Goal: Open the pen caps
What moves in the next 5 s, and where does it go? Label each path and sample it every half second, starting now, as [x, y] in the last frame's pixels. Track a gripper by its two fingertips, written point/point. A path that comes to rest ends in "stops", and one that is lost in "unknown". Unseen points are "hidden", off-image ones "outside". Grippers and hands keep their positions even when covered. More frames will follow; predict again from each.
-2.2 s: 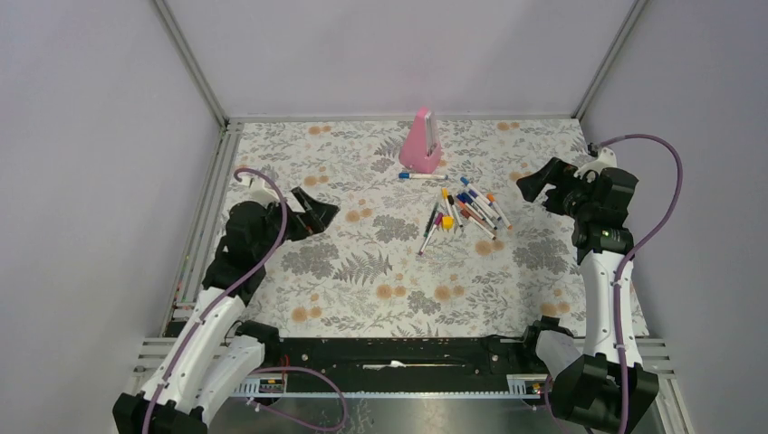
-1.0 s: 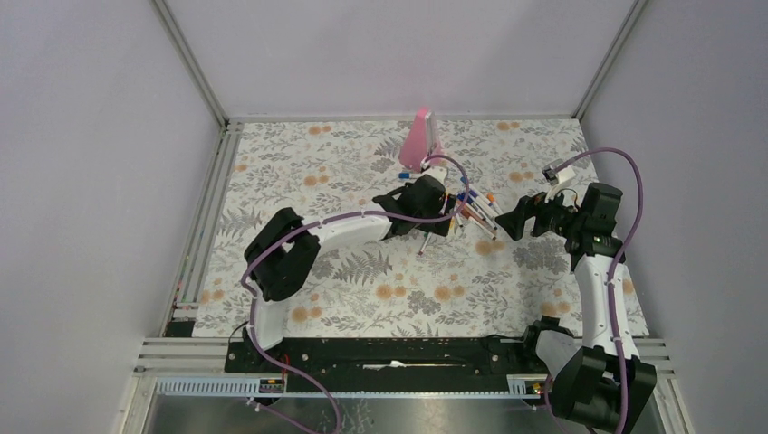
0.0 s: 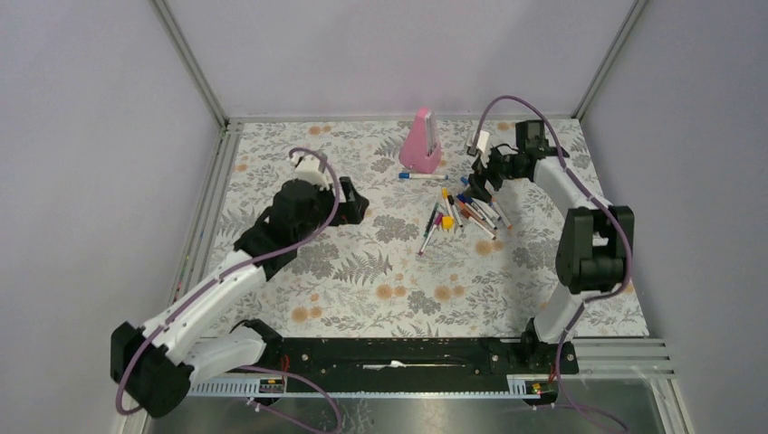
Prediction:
white marker with blue tip: [426, 176] [426, 176] [426, 176] [426, 177] [424, 179] [418, 190] [424, 206] [434, 267] [435, 273] [436, 278] [434, 269]
blue pen cap: [403, 175] [403, 175] [403, 175] [403, 176] [401, 179] [395, 188] [401, 205] [412, 271] [412, 278] stops
robot's left gripper: [336, 201]/[368, 201] [329, 219]/[359, 215] [333, 222]/[363, 218] [336, 222]/[365, 217] [342, 226]/[369, 220] [349, 229]/[374, 223] [350, 221]/[376, 220] [391, 243]/[405, 237] [417, 275]/[432, 269] [432, 283]/[440, 280] [437, 283]/[439, 282]
robot's right gripper: [463, 194]/[470, 169] [446, 177]/[448, 162] [441, 179]/[442, 168] [438, 182]/[439, 173] [436, 184]/[436, 180] [431, 191]/[431, 187] [439, 205]/[439, 202] [455, 270]/[453, 266] [455, 275]/[454, 270] [452, 276]/[451, 271] [455, 284]/[448, 262]

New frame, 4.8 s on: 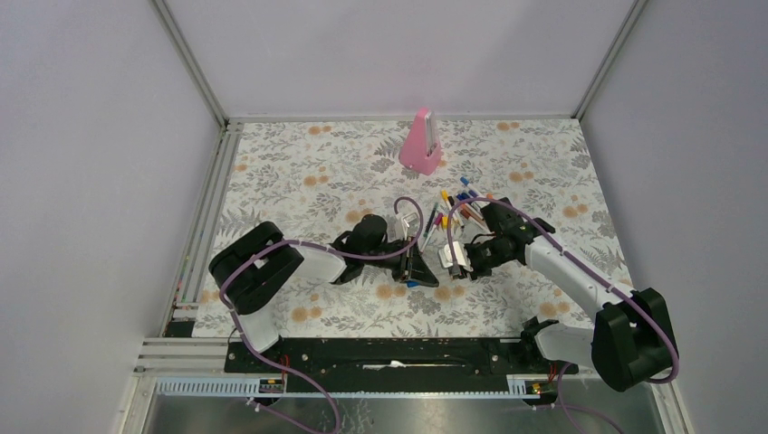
white marker with blue tip: [436, 278] [432, 259] [427, 215] [441, 214] [450, 210] [454, 213] [454, 225] [455, 223] [455, 222] [464, 218] [474, 213]
blue pen cap: [413, 283] [408, 273] hidden hidden hidden hidden [444, 252] [445, 249] [446, 248] hidden hidden
robot's left gripper: [437, 283]/[438, 283] [434, 271]/[436, 271] [426, 229]/[428, 230] [444, 224]/[447, 225] [450, 220]/[453, 221] [423, 216]/[446, 229] [421, 239]/[434, 248] [445, 251]/[452, 256] [452, 254]/[453, 255] [441, 293]/[442, 294] [395, 237]/[397, 237]
robot's right gripper: [452, 276]/[450, 272] [457, 276]/[454, 242] [449, 227]/[459, 211] [446, 200]/[449, 205] [444, 204]/[445, 206] [449, 204]/[450, 204] [451, 214]/[451, 214] [450, 214]/[450, 214] [450, 214]/[450, 214] [471, 150]/[472, 150] [474, 203]/[475, 202]

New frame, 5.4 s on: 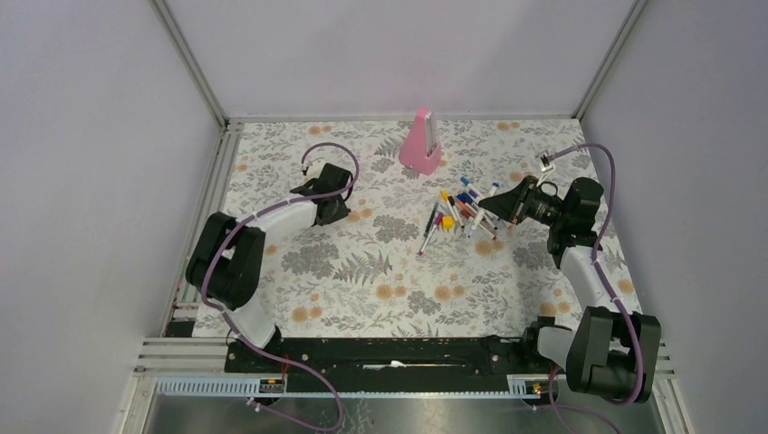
white marker with blue tip: [482, 210] [482, 210] [486, 209] [486, 209] [459, 202] [429, 195] [399, 189] stops
robot's left gripper: [335, 215]/[339, 213] [319, 215]/[324, 212] [316, 214]/[326, 210] [320, 207]/[344, 197] [341, 210]/[364, 205] [301, 211]/[333, 211] [291, 212]/[324, 213] [290, 212]/[324, 213] [293, 213]/[326, 214] [335, 233]/[358, 230] [372, 252]/[398, 254]
robot's right gripper: [480, 201]/[481, 201] [481, 201]/[482, 200] [484, 200]/[485, 199] [484, 201]/[484, 201] [447, 197]/[449, 196] [392, 175]/[394, 174] [392, 183]/[394, 182] [389, 183]/[396, 178] [389, 185]/[404, 173] [450, 235]/[466, 210] [481, 219]/[503, 206]

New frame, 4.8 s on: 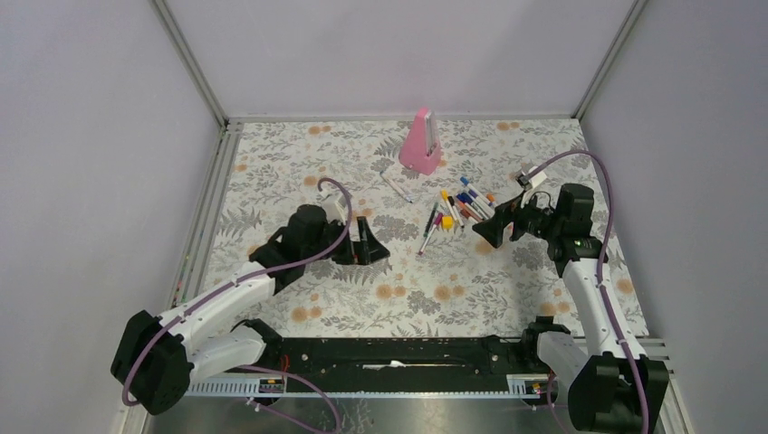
white marker with orange tip: [500, 212] [500, 212] [500, 212] [500, 212] [500, 212] [500, 212] [501, 212] [506, 209] [510, 213] [513, 220] [491, 237]
orange pen cap: [491, 197] [491, 197] [491, 197] [491, 197] [491, 197] [491, 197] [492, 196] [495, 194] [498, 199] [502, 205] [478, 220]
robot's left gripper: [364, 251]/[388, 252] [355, 230]/[384, 232] [336, 217]/[368, 220] [346, 216]/[375, 214] [355, 222]/[382, 220] [358, 224]/[386, 223] [358, 228]/[385, 227] [360, 227]/[387, 226] [367, 229]/[391, 228] [384, 231]/[404, 230] [407, 239]/[423, 239]
robot's right gripper: [473, 226]/[493, 209] [492, 218]/[516, 209] [503, 211]/[518, 206] [504, 205]/[514, 203] [499, 205]/[509, 202] [496, 211]/[504, 208] [498, 210]/[504, 208] [501, 209]/[507, 206] [504, 208]/[506, 207] [510, 219]/[512, 218] [480, 237]/[481, 235]

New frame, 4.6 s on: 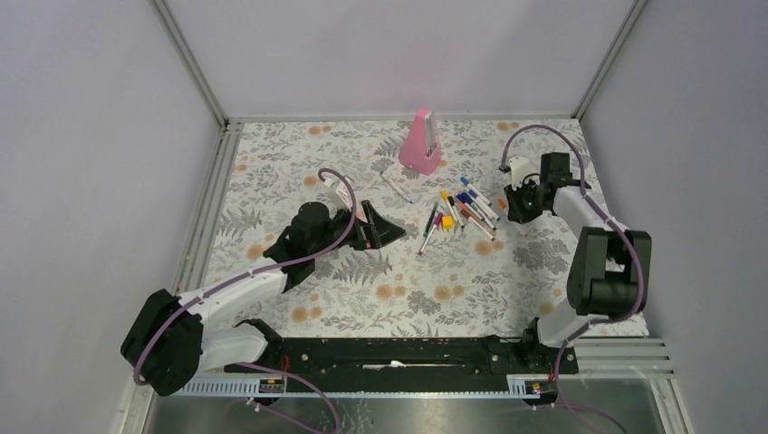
white marker with orange tip: [514, 219] [485, 241] [467, 255] [464, 258] [459, 254] [451, 245] [448, 241] [436, 239] [434, 242] [444, 250] [455, 258]
orange pen cap: [502, 204] [471, 225] [455, 236] hidden hidden hidden hidden hidden hidden hidden hidden
robot's left gripper: [386, 232]/[405, 231] [410, 239]/[426, 241] [436, 234]/[452, 236] [448, 239]/[458, 240] [456, 240]/[457, 240] [449, 234]/[451, 234] [449, 231]/[450, 232] [436, 228]/[437, 228] [378, 172]/[379, 171] [351, 185]/[353, 183] [336, 217]/[339, 216]
robot's right gripper: [509, 217]/[511, 216] [477, 240]/[478, 238] [460, 255]/[460, 253] [459, 256]/[459, 255] [458, 257]/[458, 255] [457, 266]/[456, 252] [449, 264]/[449, 257] [439, 261]/[439, 260] [440, 270]/[440, 269] [447, 273]/[447, 272] [451, 270]/[451, 269]

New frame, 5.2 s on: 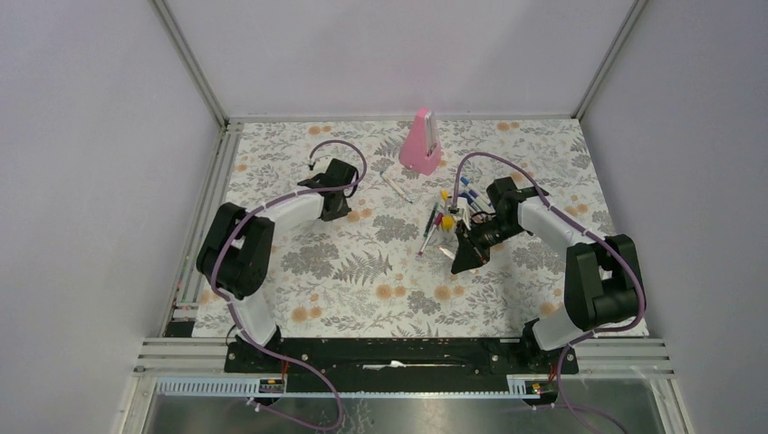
white marker with orange tip: [456, 259] [456, 259] [456, 258] [455, 241] [435, 199] [419, 182] [411, 182] stops
robot's left gripper: [334, 214]/[337, 213] [328, 212]/[333, 210] [326, 209]/[336, 206] [315, 191]/[340, 185] [324, 228]/[350, 219] [327, 219]/[352, 211] [328, 220]/[352, 212] [332, 222]/[355, 214] [339, 222]/[357, 214] [354, 230]/[365, 220] [371, 240]/[389, 232]
robot's right gripper: [452, 270]/[452, 268] [452, 269]/[453, 268] [453, 269]/[453, 268] [455, 253]/[456, 251] [426, 200]/[428, 198] [413, 184]/[414, 183] [407, 182]/[409, 180] [407, 184]/[412, 180] [427, 203]/[438, 186] [467, 235]/[487, 220] [478, 220]/[499, 209]

